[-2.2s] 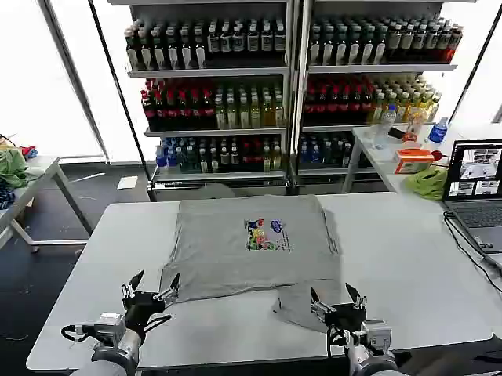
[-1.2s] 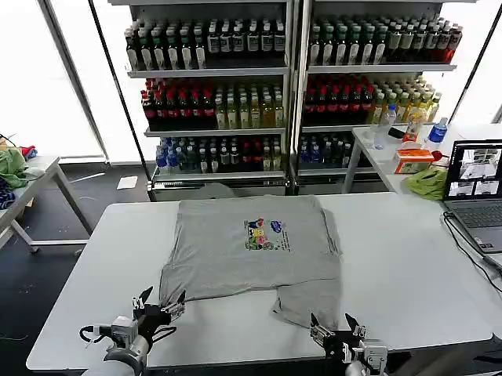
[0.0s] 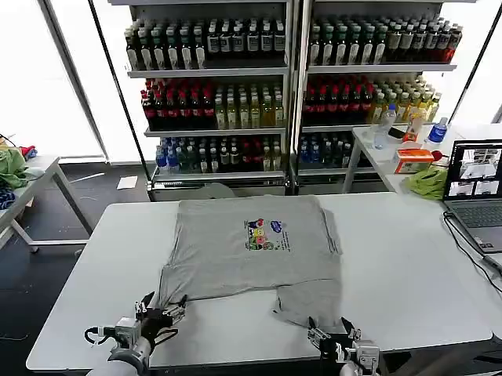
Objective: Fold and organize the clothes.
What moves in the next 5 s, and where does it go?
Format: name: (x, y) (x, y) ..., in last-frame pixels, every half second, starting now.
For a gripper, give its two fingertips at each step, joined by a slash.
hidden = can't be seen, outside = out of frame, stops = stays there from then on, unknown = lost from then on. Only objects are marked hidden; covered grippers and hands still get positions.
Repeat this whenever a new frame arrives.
gray printed T-shirt: (256, 251) (255, 250) (254, 250) (254, 248) (252, 237) (251, 227) stops
robot's left gripper: (158, 292)/(185, 294) (174, 297)/(175, 297) (176, 297)/(176, 297) (177, 280)/(177, 280) (176, 255)/(176, 255) (178, 235)/(178, 235) (184, 224)/(184, 224) (187, 223)/(187, 223) (186, 226)/(186, 226) (173, 226)/(197, 226) (167, 229)/(191, 229)
robot's right gripper: (312, 319)/(335, 319) (324, 320)/(324, 320) (324, 316)/(324, 316) (331, 288)/(331, 288) (338, 250)/(338, 250) (327, 217)/(327, 217) (317, 198)/(317, 198) (315, 204)/(315, 204) (313, 210)/(313, 210) (299, 208)/(322, 210) (298, 210)/(322, 213)

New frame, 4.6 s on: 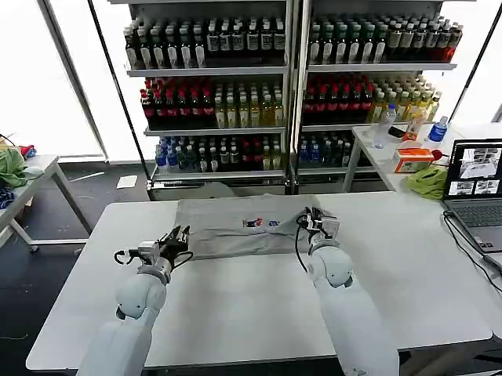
gray printed T-shirt: (250, 227) (250, 227) (250, 227) (250, 227) (250, 227) (250, 227) (250, 227) (250, 228) (250, 229) (251, 231) (256, 240)
robot's left gripper: (173, 226)/(197, 226) (166, 230)/(190, 230) (161, 236)/(186, 236) (161, 242)/(187, 243) (164, 245)/(189, 246) (161, 246)/(185, 248) (159, 251)/(183, 252) (172, 256)/(172, 256) (175, 260)/(175, 260) (172, 261)/(172, 261) (168, 260)/(168, 260)
robot's right gripper: (299, 207)/(322, 209) (300, 210)/(324, 213) (317, 220)/(342, 223) (329, 236)/(355, 238) (328, 239)/(353, 240) (324, 242)/(348, 243) (320, 246)/(344, 247) (329, 252)/(329, 252) (328, 254)/(328, 254) (332, 251)/(332, 251) (344, 255)/(344, 255)

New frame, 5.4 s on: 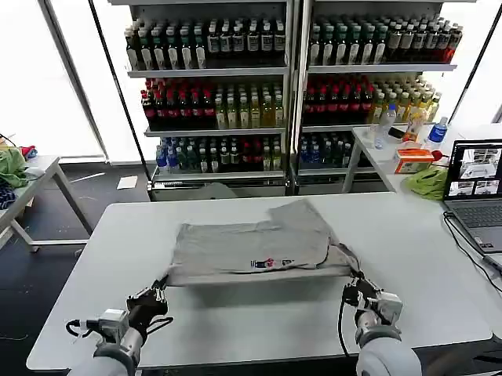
gray printed T-shirt: (263, 250) (267, 270) (267, 279) (268, 284) stops
robot's left gripper: (167, 277)/(167, 277) (166, 304)/(166, 304) (168, 318)/(168, 318) (154, 324)/(185, 326) (157, 317)/(188, 319) (152, 289)/(184, 292) (157, 255)/(187, 261) (171, 234)/(197, 240) (177, 226)/(200, 230) (176, 229)/(198, 233) (175, 233)/(197, 236)
robot's right gripper: (355, 276)/(355, 276) (360, 299)/(360, 299) (360, 316)/(360, 316) (345, 320)/(377, 325) (352, 307)/(385, 312) (358, 275)/(391, 281) (352, 232)/(381, 236) (337, 199)/(363, 201) (319, 184)/(343, 185) (315, 197)/(338, 197) (309, 209)/(331, 208)

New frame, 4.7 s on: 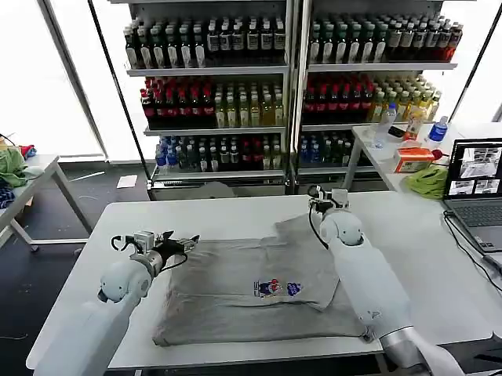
gray printed T-shirt: (268, 286) (268, 286) (268, 286) (268, 286) (268, 286) (268, 287) (267, 287) (266, 284) (266, 286) (265, 298) (264, 305)
robot's left gripper: (176, 231)/(198, 234) (175, 234)/(197, 237) (172, 236)/(194, 238) (174, 239)/(195, 241) (187, 244)/(187, 244) (189, 245)/(189, 245) (185, 239)/(186, 239) (181, 232)/(181, 232) (177, 239)/(177, 239) (180, 257)/(180, 257) (180, 276)/(180, 276)
robot's right gripper: (315, 201)/(337, 201) (309, 212)/(330, 211) (304, 217)/(326, 216) (302, 221)/(323, 220) (311, 226)/(311, 226) (310, 229)/(310, 229) (312, 223)/(312, 223) (316, 209)/(316, 209) (325, 210)/(325, 210) (339, 241)/(339, 241) (348, 282)/(348, 282)

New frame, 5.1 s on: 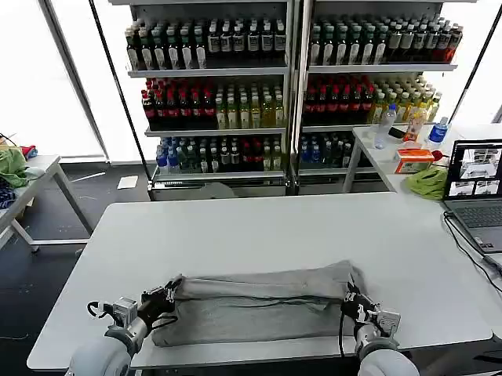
gray printed T-shirt: (264, 306) (264, 307) (264, 307) (264, 307) (264, 307) (264, 307) (264, 307) (231, 303) (166, 294) (115, 287) (113, 286)
robot's left gripper: (180, 279)/(180, 279) (170, 278)/(195, 285) (164, 272)/(190, 277) (160, 273)/(186, 275) (164, 285)/(190, 285) (177, 295)/(177, 295) (178, 295)/(178, 295) (158, 281)/(158, 281) (50, 253)/(50, 253) outside (66, 252)/(66, 252)
robot's right gripper: (349, 286)/(349, 286) (337, 295)/(365, 298) (348, 281)/(377, 285) (357, 258)/(388, 263) (359, 253)/(390, 258) (360, 252)/(392, 257) (360, 248)/(392, 253) (359, 243)/(390, 249) (356, 241)/(387, 246) (360, 244)/(391, 250) (367, 252)/(400, 259)

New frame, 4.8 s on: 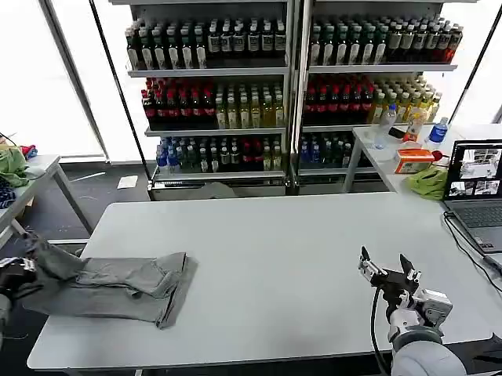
gray printed T-shirt: (101, 284) (130, 288) (136, 288) (137, 288) (138, 288) (139, 288) (139, 288) (139, 288) (137, 289) (134, 289) (132, 290)
robot's left gripper: (30, 246)/(30, 246) (118, 262)/(118, 262) (169, 265)/(169, 265) (168, 260)/(194, 270) (178, 254)/(204, 261) (121, 247)/(149, 249) (95, 260)/(123, 259) (91, 276)/(118, 273) (100, 282)/(113, 281) (108, 284)/(108, 284) (101, 281)/(101, 281)
robot's right gripper: (365, 249)/(397, 256) (371, 257)/(404, 264) (371, 264)/(405, 271) (368, 267)/(401, 274) (365, 265)/(397, 271) (356, 261)/(388, 266) (354, 259)/(385, 264) (355, 260)/(386, 265) (355, 260)/(386, 265) (356, 256)/(388, 261) (358, 255)/(390, 260)

